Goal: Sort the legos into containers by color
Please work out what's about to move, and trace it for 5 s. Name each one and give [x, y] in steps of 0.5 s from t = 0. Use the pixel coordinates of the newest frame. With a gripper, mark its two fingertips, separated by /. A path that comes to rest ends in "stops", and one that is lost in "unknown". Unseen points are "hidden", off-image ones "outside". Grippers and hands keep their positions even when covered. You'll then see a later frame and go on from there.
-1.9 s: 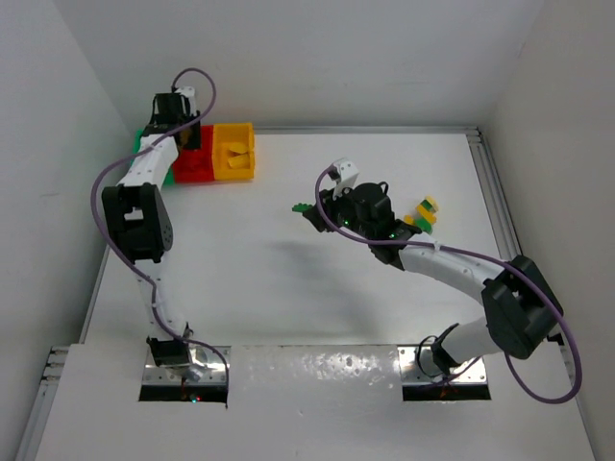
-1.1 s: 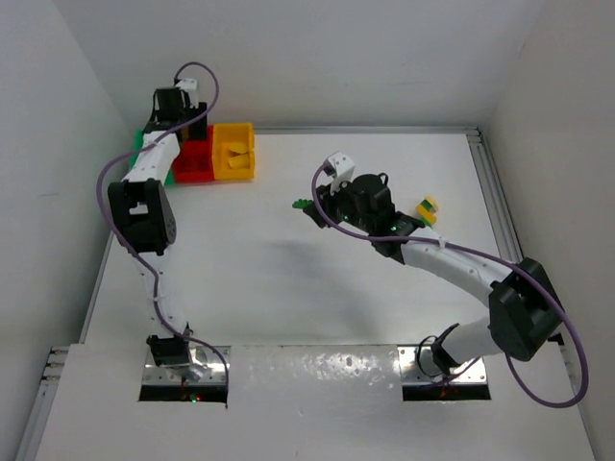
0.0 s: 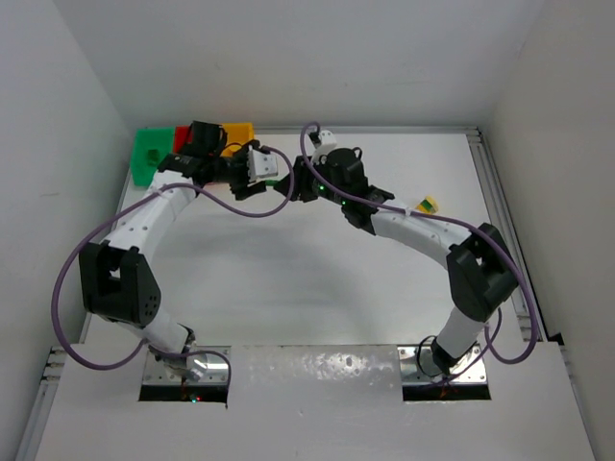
flat green lego plate: [274, 182] hidden hidden [239, 158] hidden hidden hidden [162, 162] stops
rounded yellow lego brick: hidden hidden hidden hidden hidden [412, 224] [412, 224] [408, 224] [396, 225] [383, 227] [370, 227]
rectangular green lego brick: hidden hidden hidden hidden hidden [406, 230] [406, 230] [403, 228] [395, 225] [387, 222] [378, 222]
robot's left gripper: [264, 166]/[267, 190] [269, 182]/[270, 187] [261, 179]/[263, 185] [179, 141]/[184, 142] [151, 153]/[156, 153] [154, 163]/[160, 163] [143, 155]/[162, 155] [150, 110]/[170, 113] [166, 136]/[185, 140] stops
robot's right gripper: [277, 185]/[285, 183] [268, 180]/[276, 179] [275, 183]/[296, 179] [313, 184]/[338, 180] [315, 191]/[339, 184] [303, 164]/[327, 156] [324, 166]/[339, 162] [423, 182]/[455, 193] [411, 212]/[440, 223] [407, 212]/[431, 224] [409, 218]/[430, 225]

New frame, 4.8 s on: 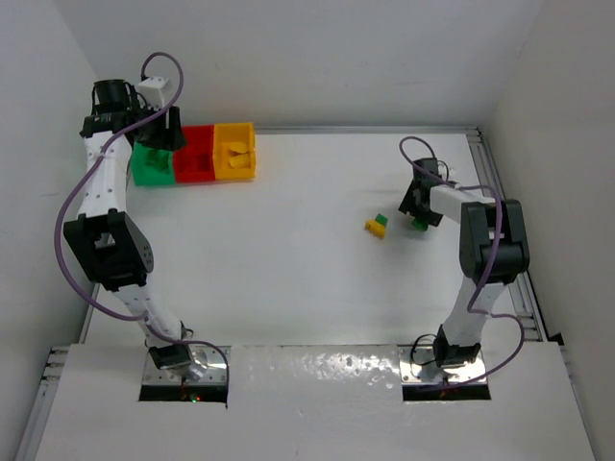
rounded yellow lego brick: [375, 228] [361, 227] [360, 227] [360, 227] [360, 227] [350, 231] [349, 233] [346, 232] [341, 227] [303, 195] [294, 185]
rectangular green lego brick: [381, 220] [369, 228] [369, 228] [369, 228] hidden [357, 231] hidden hidden hidden hidden hidden
robot's left gripper: [168, 138]/[187, 143] [176, 139]/[194, 144] [185, 139]/[203, 145] [186, 139]/[203, 145] [184, 139]/[201, 145] [183, 139]/[201, 145] [183, 139]/[201, 145] [183, 139]/[201, 145] [186, 141]/[203, 147] [254, 158]/[274, 170] [275, 179]/[290, 187]
robot's right gripper: [409, 214]/[428, 222] [406, 217]/[428, 223] [400, 213]/[426, 213] [372, 228]/[385, 207] [366, 235]/[371, 220] [368, 241]/[376, 223] [358, 241]/[364, 219] [354, 238]/[358, 220] [352, 233]/[354, 225] [311, 201]/[318, 194] [290, 195]/[299, 189]

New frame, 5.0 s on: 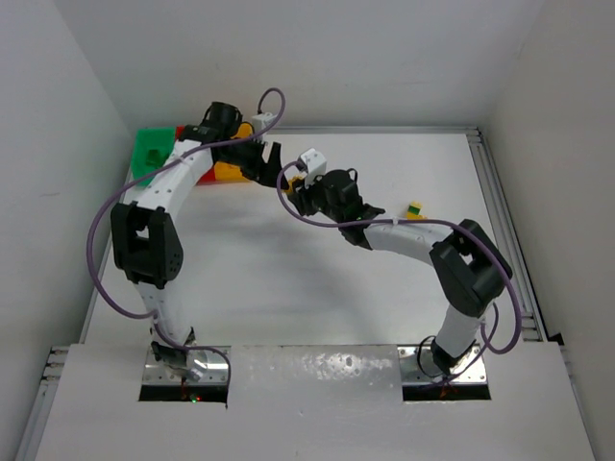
rounded yellow lego brick: [294, 185] [295, 183] [289, 183] [286, 189] [286, 189] hidden hidden [231, 162] stops
robot's left gripper: [275, 179]/[290, 187] [280, 190]/[292, 194] [281, 181]/[293, 184] [282, 182]/[293, 185] [285, 194]/[291, 194] [259, 165]/[265, 165] [231, 144]/[240, 144] [219, 146]/[238, 147] [250, 142]/[263, 146] [280, 179]/[286, 178] [284, 172]/[287, 170]
robot's right gripper: [290, 195]/[299, 189] [290, 193]/[298, 187] [291, 193]/[299, 187] [286, 198]/[295, 192] [287, 199]/[295, 193] [304, 216]/[312, 209] [309, 221]/[318, 215] [307, 217]/[315, 210] [295, 195]/[303, 187] [277, 181]/[285, 174] [275, 174]/[283, 167]

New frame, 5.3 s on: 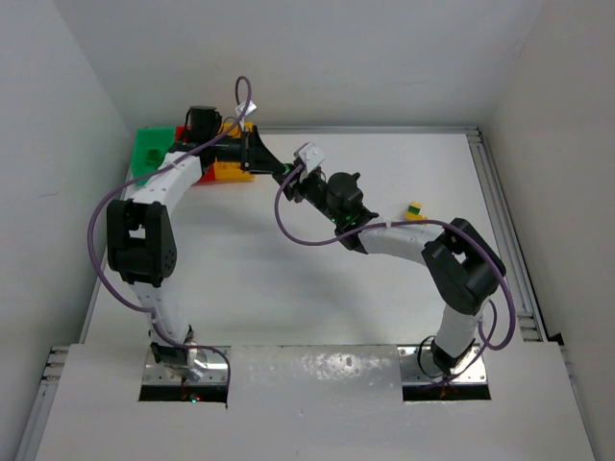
rectangular green lego brick: [287, 169] [285, 173] [284, 175] [278, 164] [257, 153] hidden hidden hidden hidden hidden [153, 168]
robot's left gripper: [284, 171]/[286, 169] [284, 171]/[286, 169] [284, 171]/[286, 169] [275, 157]/[281, 158] [257, 152]/[266, 154] [169, 121]/[183, 124] [151, 130]/[164, 133] [147, 142]/[159, 144] [131, 142]/[162, 148] [149, 96]/[163, 99] [174, 121]/[187, 122]
robot's right gripper: [274, 173]/[283, 166] [273, 178]/[286, 167] [275, 195]/[295, 177] [283, 206]/[308, 185] [287, 208]/[312, 187] [287, 209]/[312, 188] [294, 216]/[319, 195] [294, 215]/[319, 194] [292, 209]/[316, 187] [387, 177]/[420, 179] [405, 219]/[435, 226]

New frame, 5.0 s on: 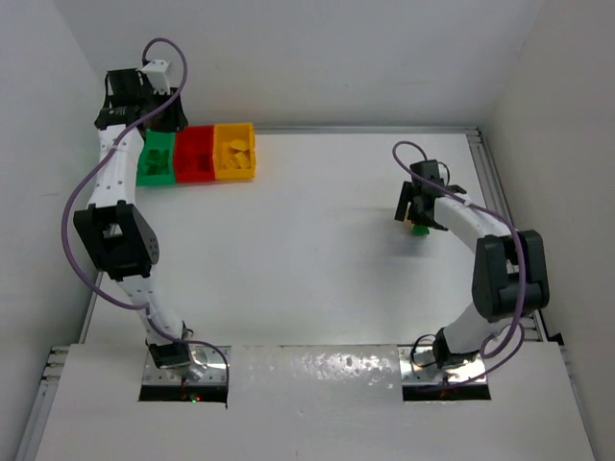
long yellow lego plate: hidden hidden hidden hidden [351, 193] [295, 177] [284, 175] [285, 173] [287, 170] [288, 164] [271, 138]
small green lego brick: hidden hidden hidden hidden [309, 185] [299, 185] [290, 183] [289, 181] [288, 179] [290, 179] [292, 188]
curved yellow lego brick: [416, 218] hidden hidden hidden [313, 192] [303, 191] [294, 189] [293, 187] [292, 185] [292, 187] [294, 196]
chunky green lego brick: [420, 230] [420, 230] hidden hidden hidden hidden hidden hidden [293, 195] [293, 197] [297, 205]
robot's left gripper: [174, 121]/[187, 122] [175, 121]/[189, 123] [175, 122]/[190, 124] [175, 122]/[191, 124] [211, 130]/[228, 134] [263, 162]/[273, 177] [260, 148]/[258, 176] [270, 162]/[266, 189] [273, 159]/[273, 174] [278, 165]/[278, 171] [268, 147]/[271, 152]
robot's right gripper: [405, 219]/[435, 226] [410, 228]/[433, 233] [413, 227]/[428, 230] [413, 227]/[428, 230] [367, 220]/[381, 216] [302, 196]/[313, 188] [296, 200]/[306, 192] [294, 196]/[304, 189] [293, 194]/[303, 187] [293, 197]/[302, 190] [296, 206]/[305, 199]

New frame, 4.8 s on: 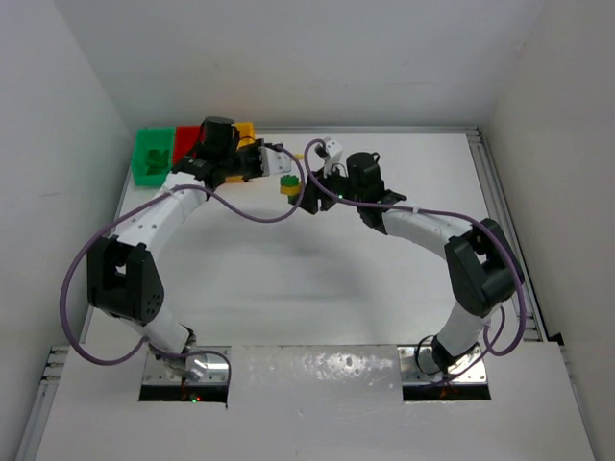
long yellow lego plate: [288, 157] [242, 108] [233, 131] [228, 149] [225, 155] hidden hidden hidden hidden hidden hidden
small green lego brick: [289, 181] [297, 199] [299, 199] [300, 200] [301, 193] [299, 189] [296, 187] [294, 185] [292, 183] stops
curved yellow lego brick: [291, 189] [300, 207] [301, 207] [302, 207] [304, 201] [303, 196] [300, 192] [298, 189] stops
chunky green lego brick: [294, 199] [303, 217] [305, 217] [305, 218] hidden hidden hidden hidden hidden hidden hidden
robot's left gripper: [275, 158]/[276, 164] [236, 122]/[240, 124] [228, 146]/[233, 146] [222, 145]/[235, 146] [245, 127]/[254, 149] [282, 171]/[298, 186] [285, 169]/[300, 180] [286, 168]/[299, 177] [287, 172]/[297, 178] [288, 175]/[296, 180] [289, 171]/[296, 175]
robot's right gripper: [293, 200]/[303, 193] [302, 218]/[311, 212] [303, 218]/[313, 211] [305, 220]/[315, 213] [307, 212]/[317, 204] [304, 197]/[317, 188] [302, 196]/[316, 187] [300, 196]/[314, 188] [297, 195]/[310, 186] stops

